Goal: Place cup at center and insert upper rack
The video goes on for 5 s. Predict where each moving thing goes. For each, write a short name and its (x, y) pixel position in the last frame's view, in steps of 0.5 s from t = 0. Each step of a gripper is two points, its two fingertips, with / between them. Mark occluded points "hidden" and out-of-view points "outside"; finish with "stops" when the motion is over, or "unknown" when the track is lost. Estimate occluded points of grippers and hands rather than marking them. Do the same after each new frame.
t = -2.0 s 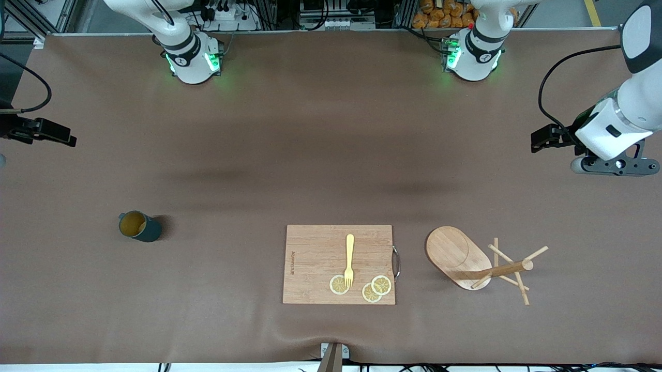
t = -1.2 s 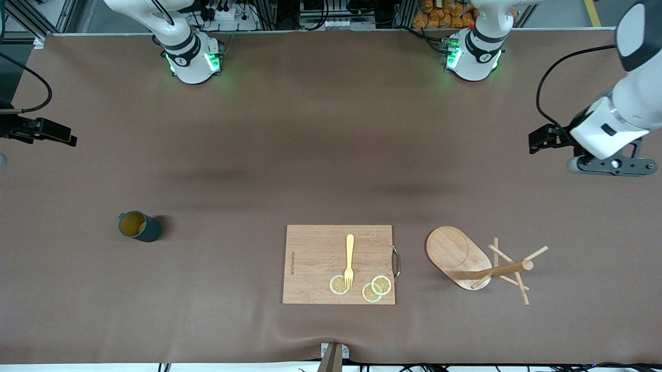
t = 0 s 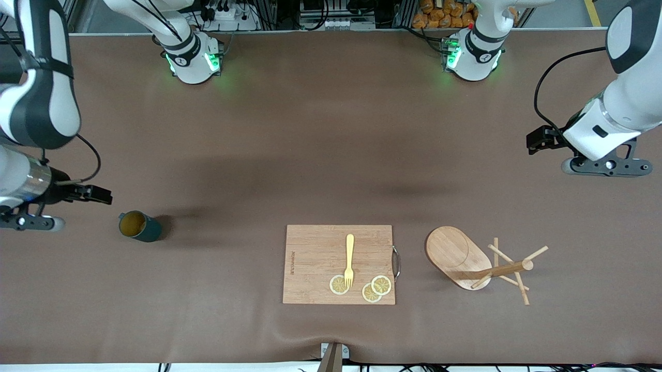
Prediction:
dark teal mug: (140, 226) (140, 226) (140, 226) (140, 226) (140, 226) (141, 228) (147, 237) (184, 238) hidden hidden (331, 148)
robot's left gripper: (531, 152)/(573, 154) (544, 151)/(585, 152) (546, 151)/(587, 151) stops
robot's right gripper: (74, 199)/(109, 201) (103, 224)/(136, 224) (118, 233)/(149, 232) (127, 228)/(157, 228) (134, 228)/(157, 225) (146, 226)/(147, 226) (153, 233)/(154, 232) (192, 233)/(193, 233) (257, 207)/(259, 207) (315, 168)/(316, 168) (339, 142)/(340, 142)

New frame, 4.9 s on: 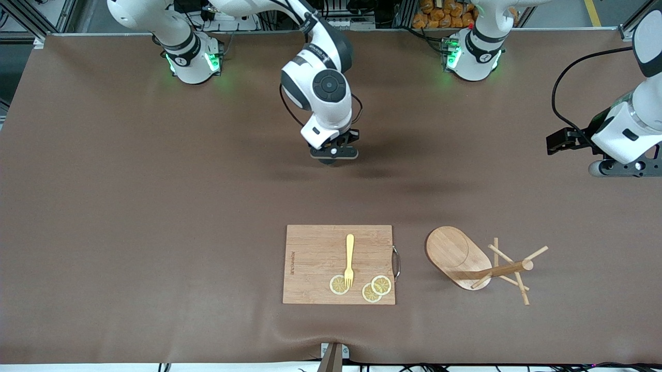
robot's left gripper: (550, 152)/(591, 151) (550, 152)/(591, 151) (553, 151)/(596, 150) (546, 152)/(586, 147) (543, 151)/(582, 146) (532, 150)/(571, 143) (498, 149)/(534, 134) (418, 142)/(447, 120) (360, 140)/(383, 115) (336, 137)/(354, 113) (321, 138)/(336, 114)
robot's right gripper: (337, 144)/(339, 144) (344, 135)/(345, 135) (344, 134)/(345, 135) (346, 138)/(347, 138) (340, 138)/(354, 140) (328, 144)/(357, 144) (219, 156)/(254, 156) (91, 171)/(131, 170) (31, 173)/(71, 172) (29, 179)/(68, 178) (29, 178)/(68, 177)

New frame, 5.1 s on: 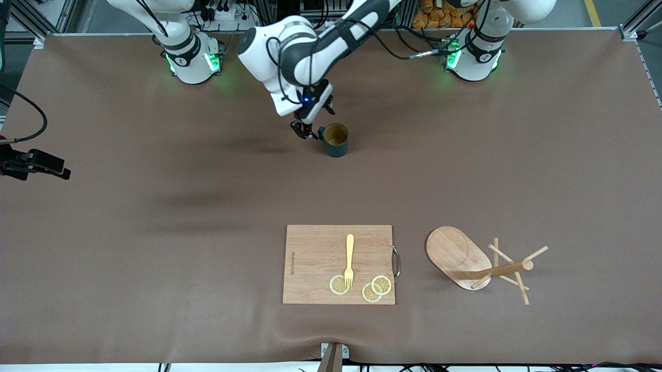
dark teal mug: (334, 141) (334, 141) (334, 141) (334, 141) (334, 141) (332, 143) (323, 140) (321, 147) (340, 159) (369, 169) (427, 192)
robot's left gripper: (316, 137)/(331, 114) (305, 136)/(321, 116) (309, 141)/(325, 121) (312, 141)/(327, 121) (320, 139)/(327, 129) (322, 137)/(325, 133) (311, 132)/(314, 128) (305, 139)/(309, 133) (321, 148)/(326, 142) (352, 154)/(357, 148) (421, 176)/(424, 170)

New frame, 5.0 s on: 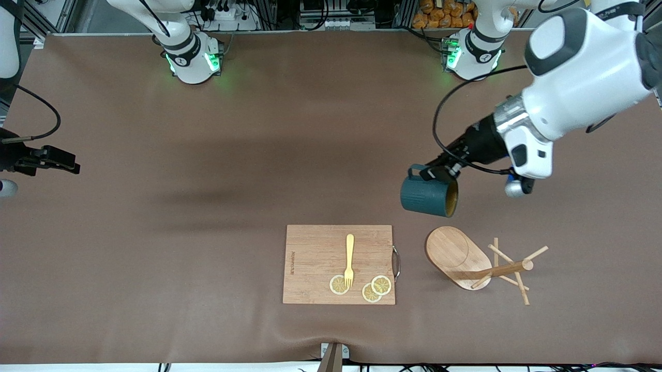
dark teal mug: (429, 193) (448, 203) (459, 206) (470, 209) (474, 219) (480, 229) (487, 238) (493, 244) (492, 245) (490, 249) (489, 252)
robot's left gripper: (422, 176)/(426, 171) (448, 186)/(450, 181) (467, 182)/(468, 177) (483, 192)/(482, 188) (487, 207)/(486, 202) (494, 217)/(492, 212) (501, 225)/(498, 219) (508, 231)/(505, 225) (508, 232)/(504, 226) (512, 235)/(507, 227) (520, 242)/(508, 221)
robot's right gripper: (36, 172)/(77, 170) (42, 173)/(82, 170) (44, 174)/(85, 170) (47, 175)/(88, 171) (55, 176)/(95, 171) (57, 177)/(96, 172) stops

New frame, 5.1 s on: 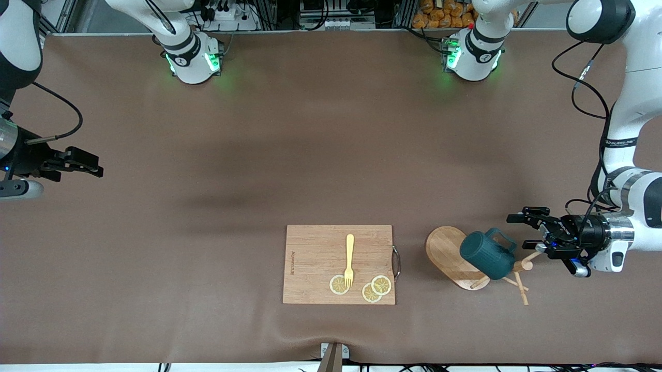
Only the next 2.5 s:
robot's left gripper: (524, 244)/(509, 220) (527, 236)/(517, 214) (522, 194)/(534, 180) (535, 152)/(564, 142) (557, 128)/(598, 120) (525, 117)/(566, 113)
robot's right gripper: (61, 177)/(100, 173) (60, 177)/(99, 173) (38, 174)/(79, 173) (42, 159)/(82, 158) (35, 149)/(76, 147) (39, 145)/(79, 144)

